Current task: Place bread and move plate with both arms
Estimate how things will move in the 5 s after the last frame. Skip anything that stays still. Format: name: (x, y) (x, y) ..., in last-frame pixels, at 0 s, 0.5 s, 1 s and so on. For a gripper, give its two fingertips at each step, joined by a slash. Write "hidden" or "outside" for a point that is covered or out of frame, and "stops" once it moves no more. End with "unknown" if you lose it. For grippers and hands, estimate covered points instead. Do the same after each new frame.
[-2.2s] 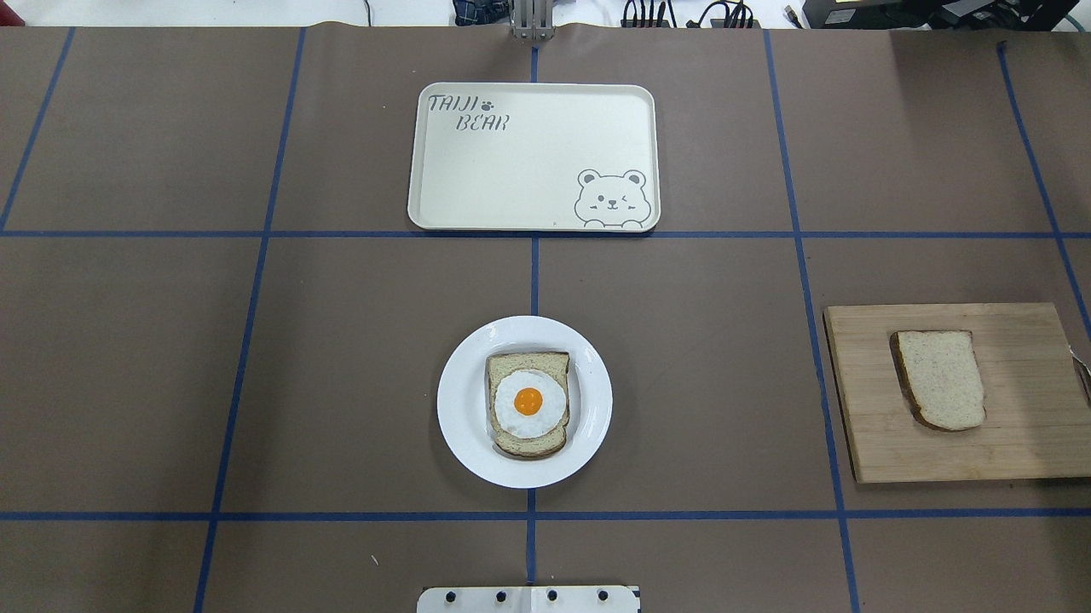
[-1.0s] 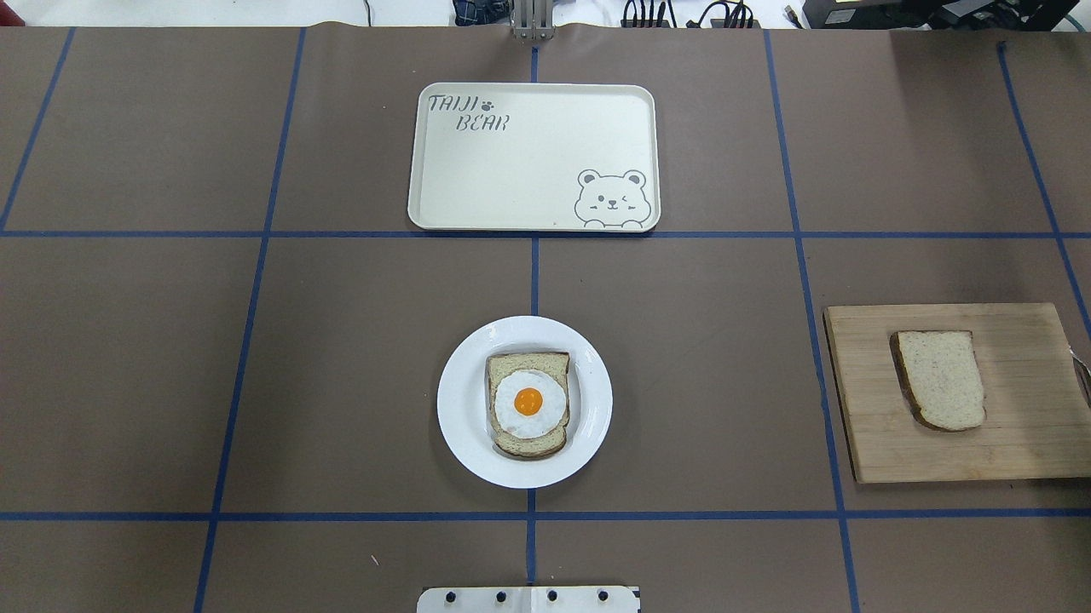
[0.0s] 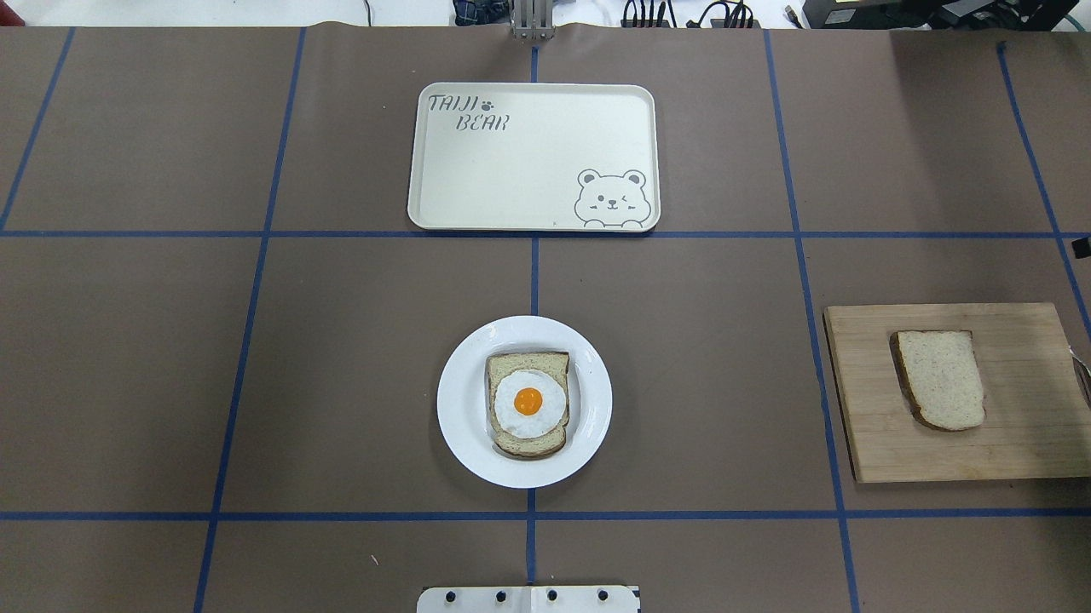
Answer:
plain bread slice: (939, 378) (939, 378) (939, 378) (939, 378) (938, 380) (936, 384) (941, 384) (955, 380) (972, 373) (906, 346) (831, 316)
robot's right gripper: (1080, 252)/outside (993, 322)/(1049, 323) (963, 352)/(1005, 350) (959, 348)/(991, 346) (947, 344)/(977, 342) (958, 343)/(962, 343) (963, 345)/(964, 345) (984, 335)/(984, 335) (995, 327)/(995, 327) (990, 311)/(990, 311) (926, 261)/(926, 261)

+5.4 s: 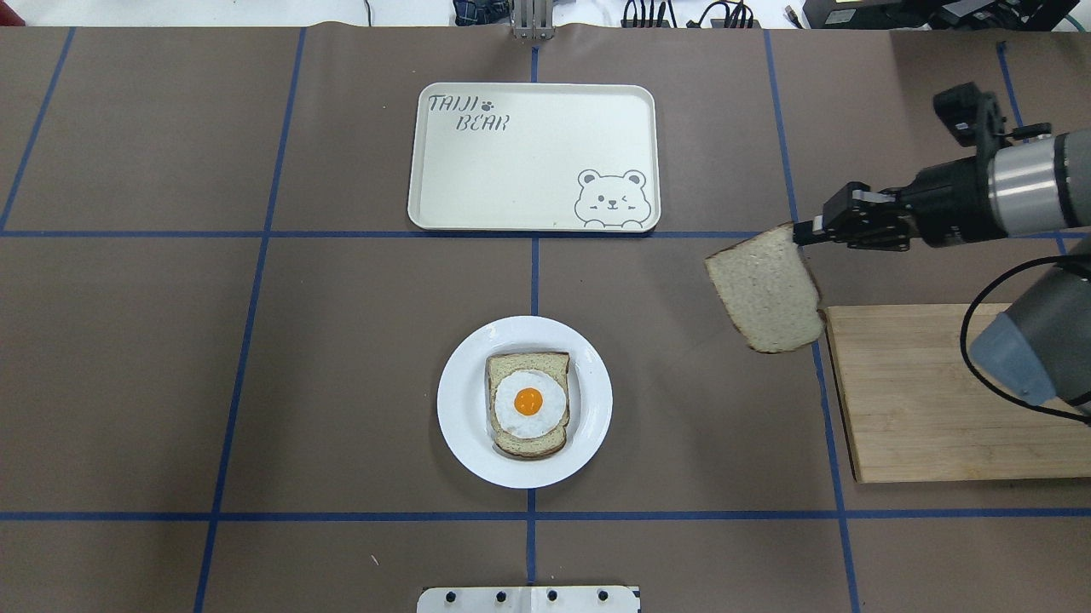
plain bread slice: (765, 289) (614, 352) (522, 395) stops
robot's left gripper: outside outside outside outside outside outside outside outside outside/(11, 206) (119, 271)/(159, 267) (270, 333)/(308, 324)
robot's right gripper: (793, 237)/(793, 237) (642, 299)/(642, 299) (543, 350)/(544, 351) (544, 359)/(544, 359) (552, 361)/(553, 362) (549, 329)/(584, 340) (636, 198)/(689, 222) (815, 158)/(877, 164) (1017, 224)/(1082, 207) outside outside

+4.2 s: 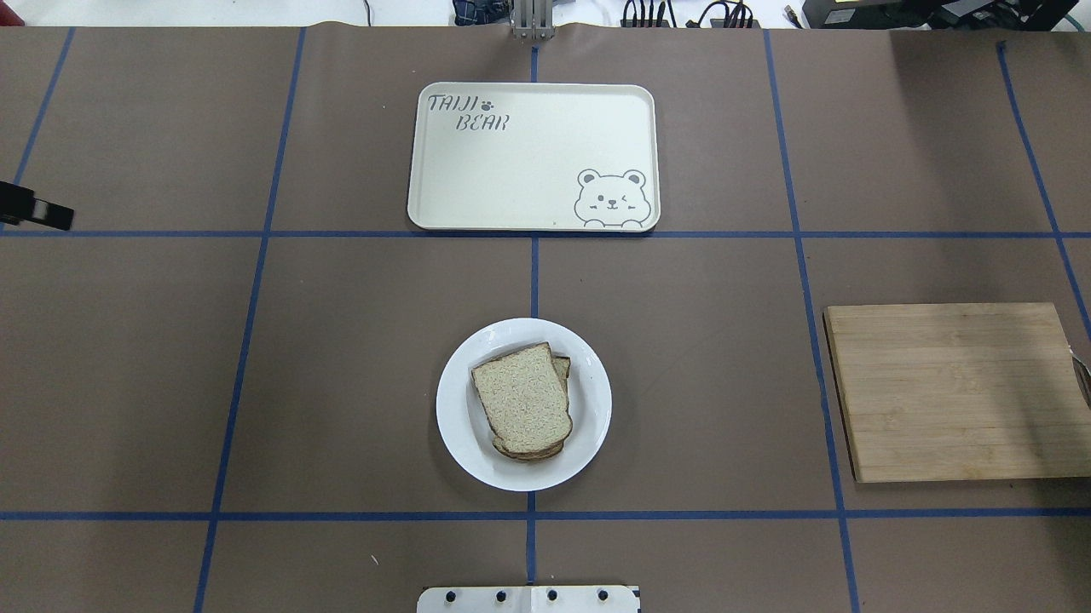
plain bread slice: (522, 398) (522, 398) (522, 398) (522, 398) (522, 398) (530, 398) (536, 398) (540, 405) (548, 408) (576, 382) (581, 287)
round white plate: (523, 404) (523, 404) (523, 404) (523, 404) (523, 404) (532, 404) (538, 404) (540, 405) (546, 407) (576, 382) (581, 294)
bread slice with fried egg: (528, 407) (528, 407) (528, 407) (528, 407) (528, 407) (536, 407) (542, 407) (545, 408) (552, 410) (580, 387) (583, 296)
robot's left gripper: (22, 218)/(68, 223) (174, 294)/(211, 287) (317, 360)/(356, 352) (407, 413)/(448, 407) (441, 412)/(475, 406) (457, 410)/(475, 407) (461, 410)/(472, 407) (466, 409)/(468, 409) (472, 411)/(473, 411) (501, 396)/(503, 395) (511, 321)/(512, 319)

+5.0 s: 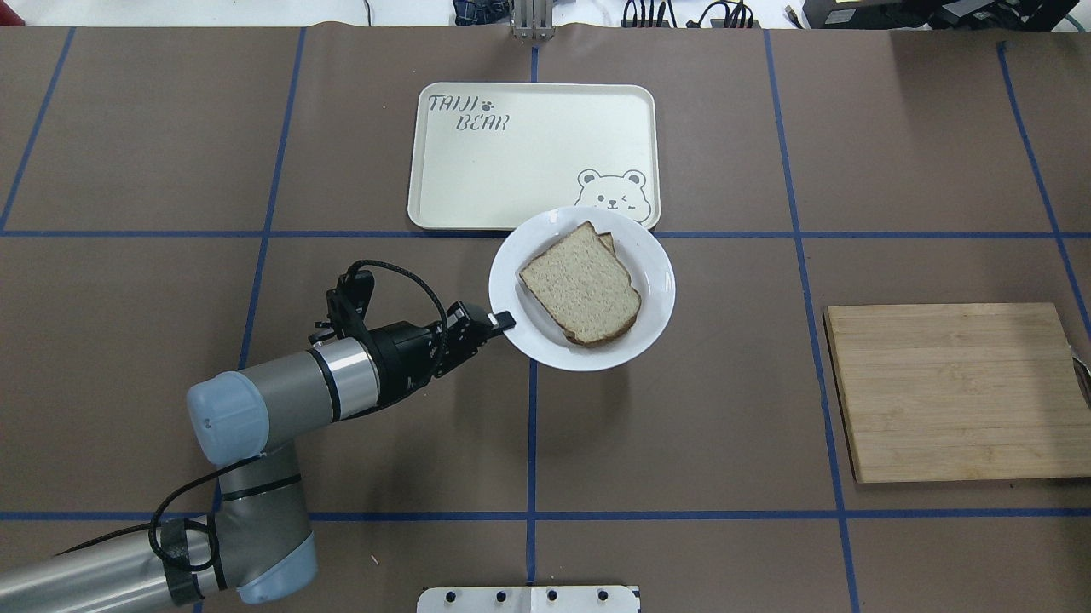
plain bread slice: (581, 283) (548, 171) (528, 118) (528, 124) (527, 135) stops
round white plate: (581, 289) (548, 174) (525, 120) (523, 125) stops
bread slice with fried egg: (583, 291) (549, 177) (527, 123) (525, 128) stops
robot's left gripper: (509, 316)/(510, 315) (494, 211)/(495, 209) (483, 153)/(484, 150) (490, 166)/(494, 158) (473, 212)/(500, 163) (449, 254)/(494, 219) (367, 276)/(436, 277) (227, 248)/(295, 281) (7, 182)/(67, 224) outside outside

